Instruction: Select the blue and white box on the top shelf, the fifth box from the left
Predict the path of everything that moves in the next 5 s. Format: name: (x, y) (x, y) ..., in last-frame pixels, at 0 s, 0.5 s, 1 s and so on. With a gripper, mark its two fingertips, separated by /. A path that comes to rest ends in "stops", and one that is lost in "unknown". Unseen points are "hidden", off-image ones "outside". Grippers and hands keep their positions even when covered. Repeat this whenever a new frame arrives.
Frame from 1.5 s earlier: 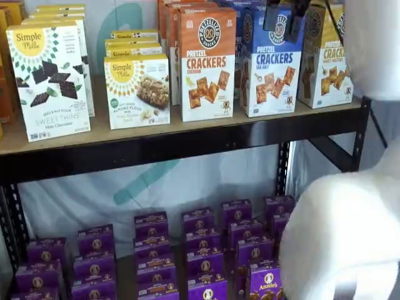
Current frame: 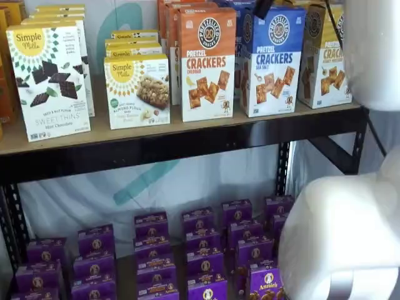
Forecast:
black robot gripper: (259, 17)/(245, 1) (259, 19)/(246, 2) (260, 22)/(246, 3) (261, 25)/(248, 5) (266, 32)/(252, 10) (271, 37)/(256, 14) (272, 38)/(259, 19) (271, 38)/(262, 24) (270, 37)/(263, 27) (270, 35)/(263, 25) (274, 32)/(266, 21)

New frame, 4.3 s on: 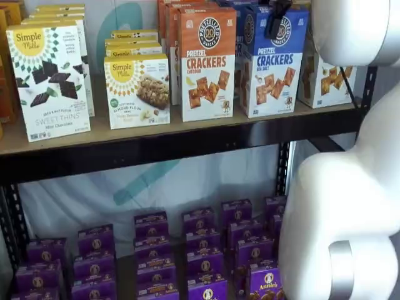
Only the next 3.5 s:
blue and white pretzel crackers box: (273, 61) (271, 58) (279, 56) (284, 57) (288, 60) (293, 65) (298, 72) (302, 81)
black robot gripper: (270, 37)/(263, 27) (271, 32)/(263, 22) (279, 30)/(271, 20) (284, 30)/(276, 20) (288, 32)/(279, 22) (293, 37)/(283, 26) (298, 44)/(287, 32) (301, 52)/(290, 40)

